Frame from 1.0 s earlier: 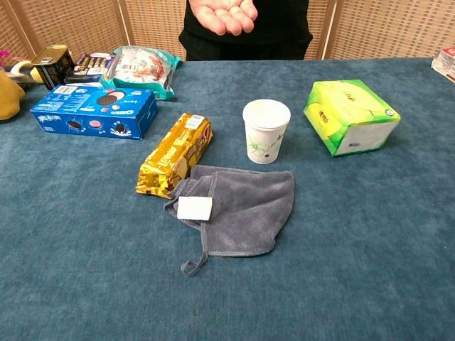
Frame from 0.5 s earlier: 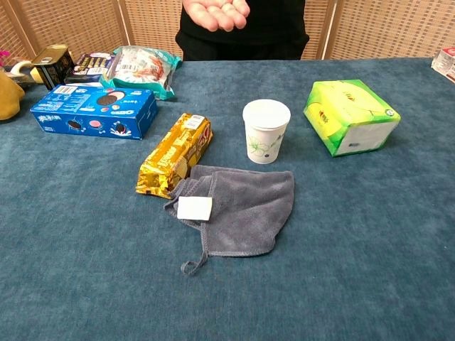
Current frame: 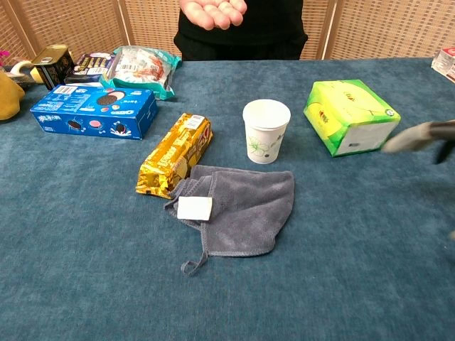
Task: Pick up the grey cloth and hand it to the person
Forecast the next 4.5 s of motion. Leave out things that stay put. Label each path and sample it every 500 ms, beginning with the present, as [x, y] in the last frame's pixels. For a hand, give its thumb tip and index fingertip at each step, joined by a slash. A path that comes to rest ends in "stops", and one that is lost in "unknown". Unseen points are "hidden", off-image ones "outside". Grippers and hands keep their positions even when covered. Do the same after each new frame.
grey cloth: [235, 210] [235, 210] [235, 210] [234, 210] [233, 211] [231, 184] [279, 40] hidden hidden hidden
right robot hand: [451, 236]/[383, 149] [336, 233]/[283, 159] [278, 235]/[236, 166] [257, 235]/[220, 167] [239, 219]/[225, 190] [228, 183]/[222, 162] outside outside outside outside
human hand on the left: [182, 1]/[209, 27] [182, 1]/[208, 16] [186, 0]/[213, 13] [182, 0]/[207, 12] [181, 0]/[205, 13] [182, 0]/[208, 11] [187, 0]/[214, 14] [206, 0]/[242, 9] outside outside

